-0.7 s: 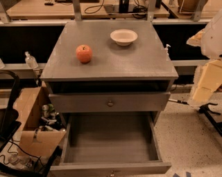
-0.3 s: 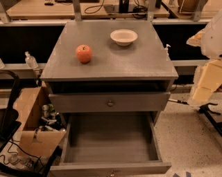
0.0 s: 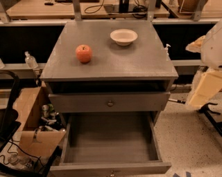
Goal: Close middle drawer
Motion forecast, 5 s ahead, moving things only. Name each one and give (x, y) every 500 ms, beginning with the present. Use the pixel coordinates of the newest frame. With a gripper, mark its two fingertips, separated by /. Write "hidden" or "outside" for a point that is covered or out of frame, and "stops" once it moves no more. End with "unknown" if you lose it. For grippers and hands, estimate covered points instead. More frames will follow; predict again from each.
robot gripper: (186, 48)/(187, 106) (193, 70)/(194, 135) (199, 86)/(195, 148) (201, 94)/(193, 149) (200, 92)/(191, 146) (195, 115)/(187, 161) (190, 137)/(184, 176) (179, 158)/(175, 176) (171, 170)/(169, 176) (167, 176)/(166, 176) (159, 175)/(158, 176)

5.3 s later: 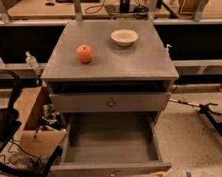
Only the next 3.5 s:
grey wooden drawer with knob: (111, 144) (111, 142) (111, 136) (111, 131) (110, 128) (110, 120) (110, 117) (110, 115)
robot gripper: (151, 174)/(150, 176) (140, 170)/(140, 173) (139, 164)/(138, 167) (137, 157)/(137, 160) (134, 148)/(134, 150) (133, 143)/(133, 146) (131, 133)/(131, 136) (129, 129)/(129, 132)

